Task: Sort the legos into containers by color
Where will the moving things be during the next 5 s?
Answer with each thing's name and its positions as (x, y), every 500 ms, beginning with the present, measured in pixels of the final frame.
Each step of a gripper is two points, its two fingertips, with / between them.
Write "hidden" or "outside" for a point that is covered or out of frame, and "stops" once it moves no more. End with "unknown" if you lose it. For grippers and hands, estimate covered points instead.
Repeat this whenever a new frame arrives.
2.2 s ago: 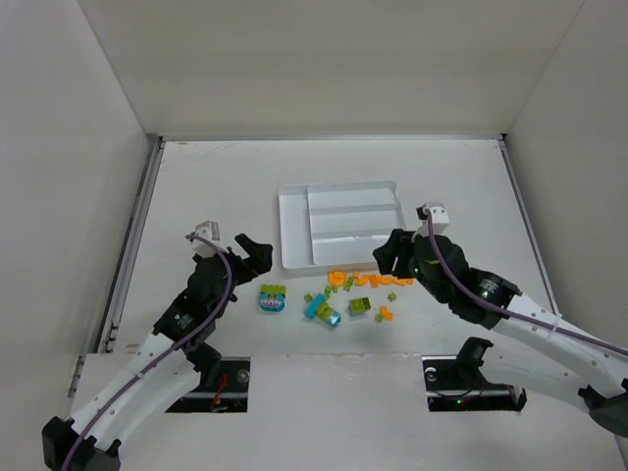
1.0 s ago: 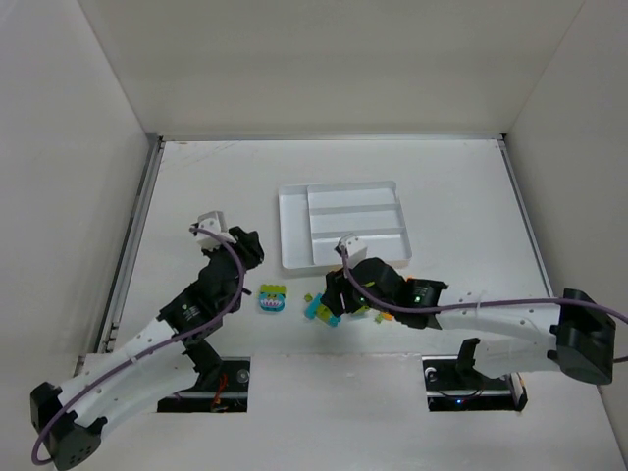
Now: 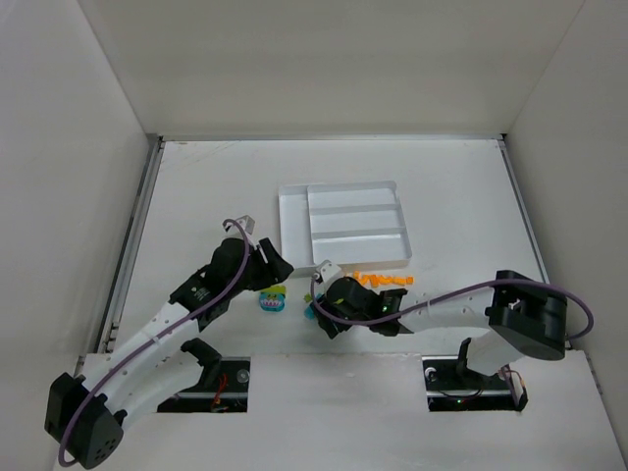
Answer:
long teal brick: (315, 306) (314, 302) (320, 286) (334, 266) (335, 263) (331, 251) (324, 240) (330, 244) (339, 247) stops
square teal brick: hidden hidden hidden hidden hidden hidden (351, 282) (355, 278) (358, 269) (354, 251) (348, 239)
robot's left gripper: (275, 272)/(291, 267) (276, 275)/(292, 271) (287, 272)/(306, 266) (314, 257)/(329, 249) (324, 259)/(337, 253) (334, 257)/(341, 253) (317, 238)/(324, 233) (326, 247)/(337, 242) (321, 240)/(331, 236) (329, 256)/(343, 253) (333, 247)/(349, 246)
robot's right gripper: (320, 324)/(335, 309) (317, 309)/(326, 302) (325, 283)/(333, 276) (333, 276)/(342, 270) (335, 270)/(344, 265) (336, 267)/(344, 263) (341, 270)/(350, 266) (346, 265)/(355, 262) (352, 254)/(361, 254) (352, 224)/(361, 228) (349, 222)/(357, 228)

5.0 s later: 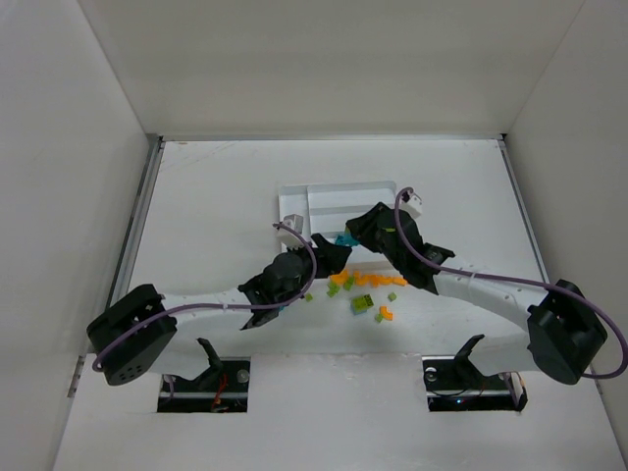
square teal brick: (348, 239) (345, 240) (343, 240) (343, 240) (341, 256) (350, 245) hidden hidden (355, 255) stops
square green brick: (350, 233) (348, 233) (346, 234) (345, 234) (364, 233) (380, 235) (377, 239) (367, 239) (355, 243) stops
robot's left gripper: (333, 249)/(349, 247) (337, 247)/(351, 246) (339, 246)/(352, 245) (342, 244)/(351, 244) (335, 256)/(345, 257) (345, 248)/(354, 248) (347, 247)/(363, 245) (348, 253)/(363, 252) (350, 250)/(366, 253) (344, 249)/(360, 252) (346, 245)/(364, 248)
robot's right gripper: (349, 222)/(357, 228) (345, 224)/(352, 230) (344, 228)/(351, 234) (344, 227)/(350, 234) (363, 222)/(369, 228) (380, 225)/(387, 231) (376, 234)/(384, 239) (365, 230)/(371, 235) (351, 234)/(356, 240) stops

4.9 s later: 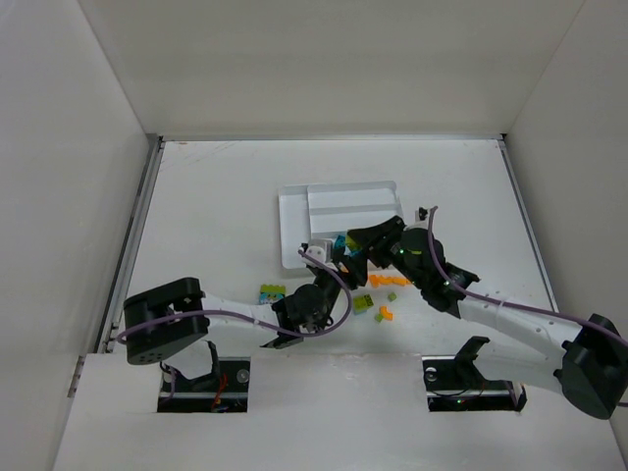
square green brick: (352, 241) (354, 242) (344, 244) (340, 243) (337, 242) (338, 242) (336, 242) (328, 236) (319, 230) (317, 220) (324, 219)
square green brick: hidden hidden (350, 241) (348, 241) (345, 240) (345, 240) (346, 241) (348, 234) (354, 224) (346, 223) (343, 222)
robot's left gripper: (345, 246)/(365, 249) (351, 244)/(362, 246) (340, 246)/(351, 249) (334, 246)/(344, 248) (332, 246)/(342, 247) (333, 246)/(343, 247) (333, 247)/(343, 248) (323, 238)/(333, 239) (313, 233)/(323, 233) (315, 223)/(324, 222) (322, 223)/(331, 221)
robot's right gripper: (350, 232)/(355, 239) (352, 234)/(356, 241) (346, 234)/(354, 247) (347, 233)/(357, 245) (345, 233)/(351, 240) (342, 233)/(349, 243) (344, 233)/(349, 241) (352, 227)/(356, 236) (353, 215)/(360, 222) (346, 213)/(354, 220) (343, 206)/(355, 218)

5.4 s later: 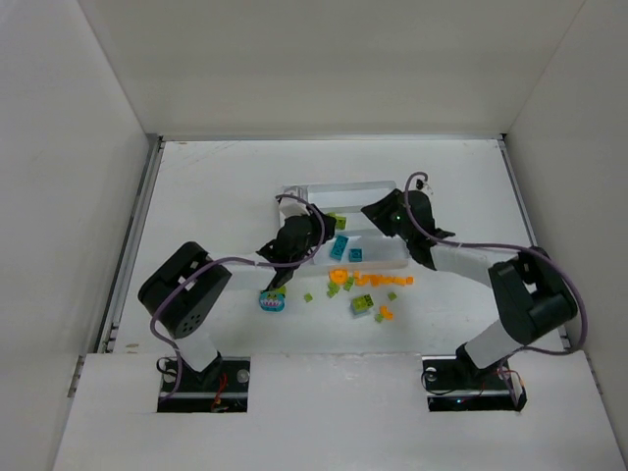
square green brick: (363, 303) (363, 303) (363, 303) hidden hidden (356, 254) (348, 237) (342, 235) (340, 230) (343, 230) (349, 233)
small teal brick: (356, 308) (356, 308) hidden hidden hidden (349, 254) (338, 236) (332, 232) (330, 225) (323, 222) (314, 223)
robot's left gripper: (324, 221)/(333, 219) (317, 225)/(332, 220) (314, 224)/(331, 219) (304, 238)/(321, 235) (304, 252)/(321, 249) (304, 244)/(319, 238) (319, 232)/(328, 223) (323, 233)/(329, 225) (326, 230)/(329, 225) (323, 229)/(326, 224) (309, 228)/(313, 224)
robot's right gripper: (364, 209)/(370, 215) (368, 236)/(383, 244) (349, 298)/(379, 296) (351, 305)/(376, 301) (352, 300)/(369, 298) (352, 255)/(367, 258) (339, 231)/(346, 239) (339, 224)/(340, 234) (336, 222)/(336, 233) (337, 222)/(335, 233) (348, 224)/(349, 235)

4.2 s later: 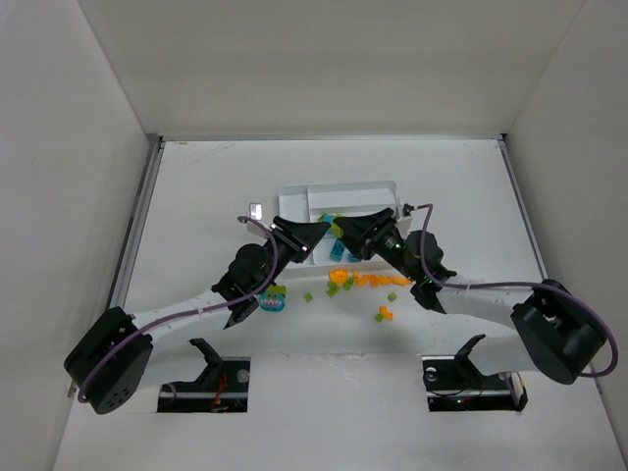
square green brick: (339, 229) (346, 231) hidden hidden (359, 221) stops
small teal brick: (329, 222) (318, 222) (318, 230) (325, 241) (327, 242) (325, 244) stops
robot's left gripper: (325, 228)/(328, 223) (312, 224)/(315, 220) (312, 243)/(319, 240) (317, 244)/(326, 242) (322, 244)/(331, 243) (320, 243)/(330, 242) (313, 237)/(328, 235) (268, 235)/(281, 228) (241, 257)/(257, 246) (233, 273)/(249, 259) (234, 277)/(250, 262)
robot's right gripper: (334, 220)/(334, 231) (342, 222)/(341, 233) (352, 215)/(360, 225) (351, 217)/(365, 222) (349, 212)/(371, 219) (360, 215)/(381, 222) (353, 244)/(361, 244) (290, 315)/(311, 297) (270, 313)/(290, 289) (266, 310)/(284, 284) (269, 313)/(284, 293)

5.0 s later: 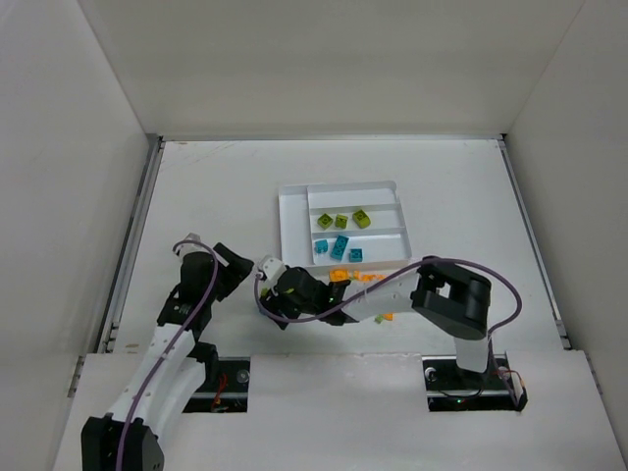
long green brick: (273, 292) (299, 269) (315, 253) (316, 252) (316, 249) (316, 245) (318, 246) (319, 246) (325, 242) (347, 230) (370, 221)
rounded teal brick with monster face: (271, 305) (292, 279) (306, 262) (308, 259) (308, 257) (308, 254) (309, 255) (310, 255) (310, 256) (309, 259) (315, 259)
robot's left gripper: (234, 277)/(250, 262) (253, 268)/(269, 257) (285, 262)/(300, 257) (296, 262)/(309, 258) (299, 258)/(307, 255) (294, 251)/(300, 249) (301, 250)/(305, 248) (302, 250)/(305, 249) (302, 253)/(305, 251) (300, 254)/(303, 252) (307, 255)/(313, 253)
robot's right gripper: (270, 313)/(284, 293) (289, 293)/(307, 277) (305, 272)/(324, 260) (304, 271)/(324, 260) (302, 273)/(325, 260) (321, 269)/(341, 257) (321, 247)/(332, 248) (319, 248)/(320, 250) (322, 249)/(323, 250) (349, 228)/(351, 231) (370, 210)/(378, 213)

